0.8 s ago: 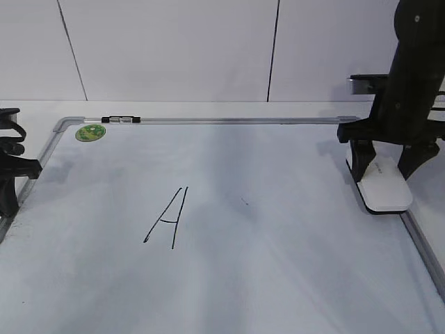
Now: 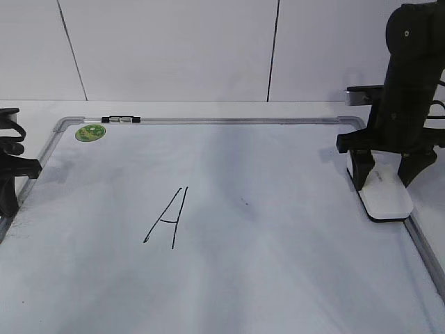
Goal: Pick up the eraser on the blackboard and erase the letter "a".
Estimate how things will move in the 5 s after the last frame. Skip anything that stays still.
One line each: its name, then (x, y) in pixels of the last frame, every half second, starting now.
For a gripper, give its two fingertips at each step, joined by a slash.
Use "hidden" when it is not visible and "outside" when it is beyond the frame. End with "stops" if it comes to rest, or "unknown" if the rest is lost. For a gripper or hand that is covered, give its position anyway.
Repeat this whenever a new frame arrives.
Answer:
robot's left gripper: (30, 204)/(34, 204) (31, 204)/(34, 204) (31, 204)/(35, 204) (32, 204)/(35, 204) (32, 204)/(35, 204) (32, 204)/(35, 204) (17, 205)/(39, 205) outside/(36, 184) outside outside outside
robot's right gripper: (361, 188)/(399, 186) (361, 188)/(399, 186) (361, 188)/(399, 186) (355, 189)/(399, 188) (356, 168)/(400, 168) (363, 136)/(410, 137) (364, 126)/(411, 129) (364, 115)/(412, 119) (399, 47)/outside outside outside

